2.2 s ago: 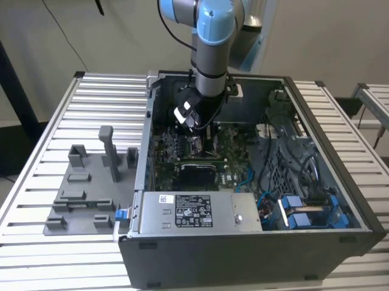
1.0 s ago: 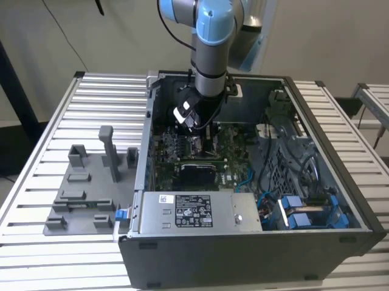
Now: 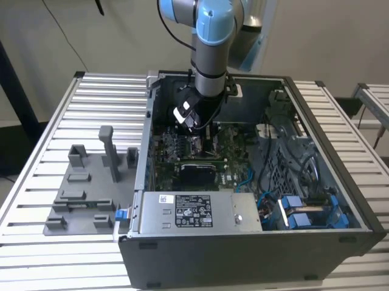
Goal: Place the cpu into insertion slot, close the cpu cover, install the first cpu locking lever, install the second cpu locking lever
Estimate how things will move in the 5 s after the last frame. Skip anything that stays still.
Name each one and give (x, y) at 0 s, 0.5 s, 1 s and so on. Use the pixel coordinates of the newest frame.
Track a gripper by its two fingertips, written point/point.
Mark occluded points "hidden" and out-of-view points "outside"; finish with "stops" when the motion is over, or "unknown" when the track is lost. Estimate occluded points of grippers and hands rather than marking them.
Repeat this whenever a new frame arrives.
black robot gripper: (207, 152)/(206, 140) (207, 152)/(206, 140) (207, 152)/(206, 140) (207, 152)/(206, 140) (207, 154)/(206, 139) (207, 153)/(206, 138) (207, 152)/(206, 136) (207, 149)/(206, 133) (207, 147)/(207, 130) (207, 142)/(207, 126) (208, 135)/(208, 122)

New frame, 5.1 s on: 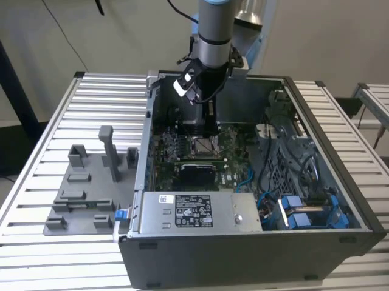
black robot gripper: (208, 133)/(208, 121) (209, 130)/(209, 118) (209, 128)/(209, 117) (209, 124)/(209, 119) (209, 122)/(209, 121) (209, 122)/(209, 121) (210, 122)/(210, 121) (213, 122)/(213, 121) (219, 123)/(219, 122) (226, 124)/(226, 122) (232, 125)/(232, 123)

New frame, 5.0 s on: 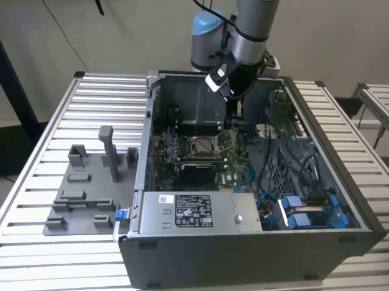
black robot gripper: (232, 125)/(232, 123) (237, 126)/(237, 124) (242, 126)/(242, 124) (246, 127)/(246, 125) (247, 127)/(247, 125) (248, 128)/(248, 126) (246, 129)/(246, 127) (245, 132)/(245, 130) (244, 134)/(244, 133) (243, 137)/(243, 135) (243, 139)/(243, 137)

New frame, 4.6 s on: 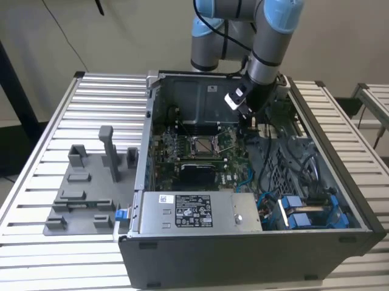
metal CPU socket cover: (226, 140) (226, 140) (226, 140) (225, 139) (225, 139) (224, 138) (224, 138) (222, 137) (221, 136) (219, 136) (217, 136)
black robot gripper: (243, 138)/(243, 136) (243, 139)/(243, 137) (242, 139)/(242, 138) (242, 139)/(242, 137) (241, 138)/(241, 136) (240, 135)/(240, 134) (238, 134)/(238, 132) (236, 134)/(236, 132) (233, 133)/(233, 131) (229, 132)/(229, 130) (225, 131)/(225, 129)

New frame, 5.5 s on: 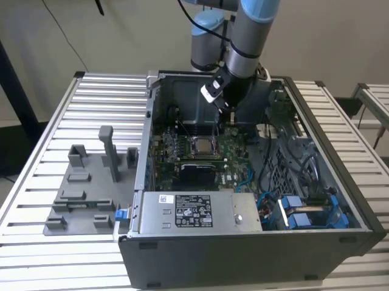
metal CPU socket cover: (215, 136) (212, 138) (209, 141) (206, 143) stops
black robot gripper: (221, 130)/(221, 129) (218, 130)/(218, 128) (214, 129)/(214, 127) (211, 128)/(211, 126) (208, 128)/(208, 126) (206, 127)/(206, 125) (203, 126)/(203, 124) (203, 126)/(203, 124) (203, 125)/(203, 124) (201, 125)/(201, 123) (198, 124)/(198, 123)

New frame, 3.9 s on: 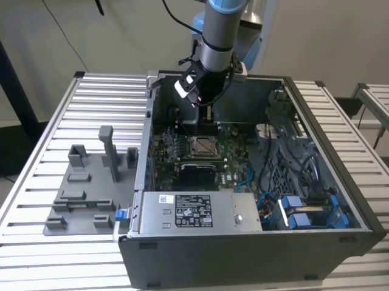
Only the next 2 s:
black robot gripper: (203, 126)/(203, 124) (201, 125)/(201, 123) (199, 125)/(199, 123) (197, 124)/(197, 122) (195, 124)/(195, 122)

